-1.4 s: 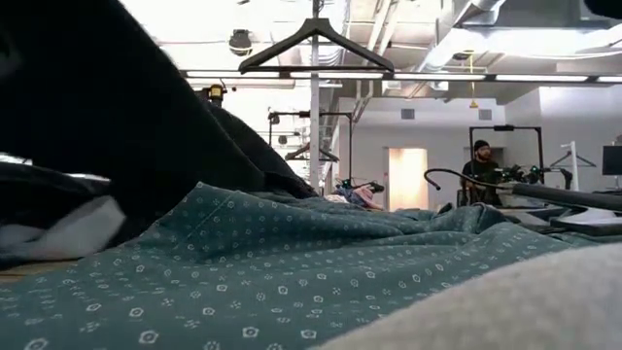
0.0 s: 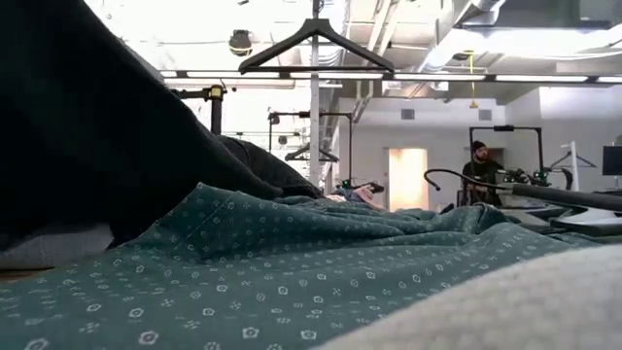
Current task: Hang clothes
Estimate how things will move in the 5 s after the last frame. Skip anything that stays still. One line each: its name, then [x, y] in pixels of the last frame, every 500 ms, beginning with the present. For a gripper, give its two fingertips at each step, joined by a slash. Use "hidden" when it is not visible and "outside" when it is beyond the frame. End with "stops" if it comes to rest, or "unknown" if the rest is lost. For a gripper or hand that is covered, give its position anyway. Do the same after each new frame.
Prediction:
dark denim jeans: [112, 151] [108, 172] [109, 176] [109, 177] [109, 173] [108, 169] [107, 168] [107, 167] [107, 167] [107, 165] [119, 150]

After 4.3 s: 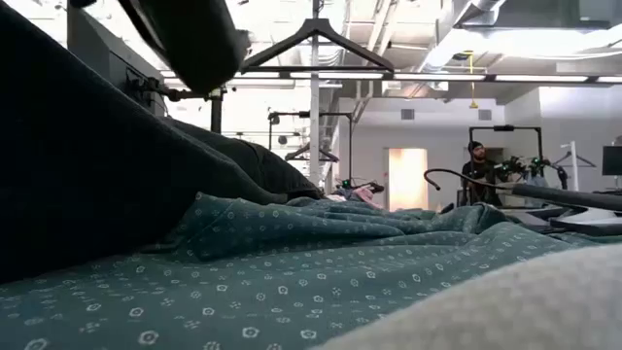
dark denim jeans: [107, 167] [107, 162] [154, 119] [148, 123] [139, 133] [135, 140] [132, 151] [130, 153] [126, 163] stops

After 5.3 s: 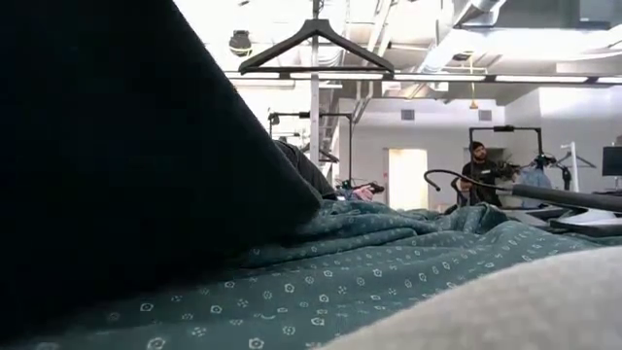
dark denim jeans: [128, 165] [130, 183] [131, 190] stops
right gripper: outside outside outside outside outside outside outside outside [236, 37]/[259, 62] [250, 103]/[267, 121] [252, 157]/[265, 167]

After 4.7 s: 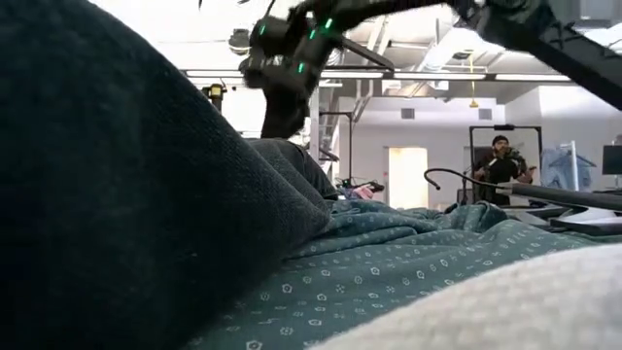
dark denim jeans: [131, 188] [131, 188] [127, 180] [124, 172] [117, 173] [115, 185] stops
teal patterned shirt: [287, 274] [287, 274] [305, 274] [324, 274] [335, 280] stops
white knit garment: [513, 311] [513, 311] [432, 316] [350, 320] hidden hidden hidden hidden hidden hidden hidden
right gripper: [259, 148]/[272, 160] [248, 163]/[260, 171] [235, 141]/[244, 147] [222, 118]/[228, 123] [211, 115]/[215, 120] [202, 143]/[224, 153] [238, 54]/[242, 86] [277, 0]/[278, 28] outside outside outside

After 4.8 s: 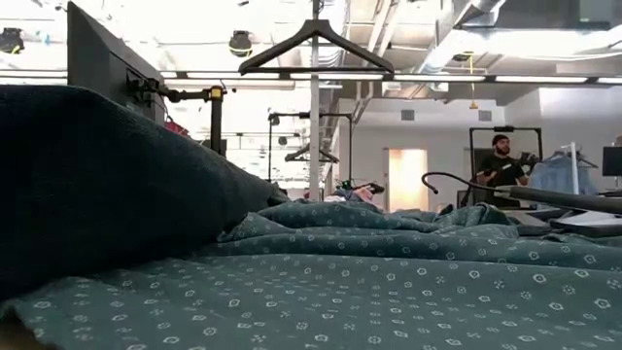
dark denim jeans: [115, 185] [115, 185] [115, 185] [111, 177] [119, 144] [129, 119] [129, 116] [124, 121] [124, 155] [126, 175] [126, 175]
teal patterned shirt: [335, 282] [335, 282] [335, 282] [334, 282] [327, 281] [317, 276] [313, 274] [313, 274] [318, 275] stops
right gripper: outside outside outside outside outside outside outside outside outside [224, 74]/[243, 101] [233, 118]/[252, 143]

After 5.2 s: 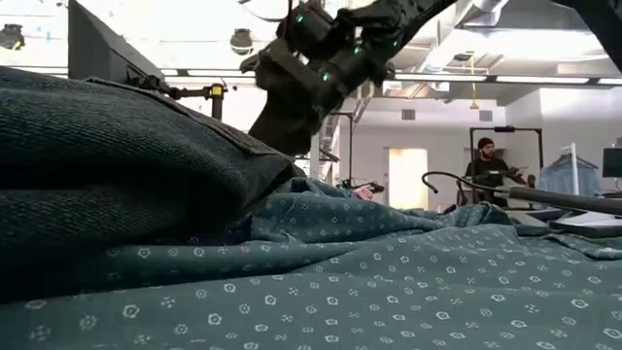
dark denim jeans: [126, 175] [125, 175] [124, 175] [120, 168] [116, 162] [126, 138] [131, 131] [134, 128] [136, 151] stops
left gripper: outside outside outside outside outside [182, 17]/[193, 1] [184, 22]/[195, 7] [188, 29]/[201, 16] [208, 51]/[220, 34] [207, 96]/[222, 80] [184, 130]/[205, 118]
right gripper: [239, 148]/[259, 171] [238, 157]/[251, 172] [237, 167]/[243, 172] [229, 152]/[234, 156] [221, 136]/[225, 140] [255, 137]/[258, 141] [282, 133]/[285, 139] [289, 120]/[296, 144] [294, 131]/[305, 151] [314, 108]/[319, 127] [320, 102]/[321, 120]

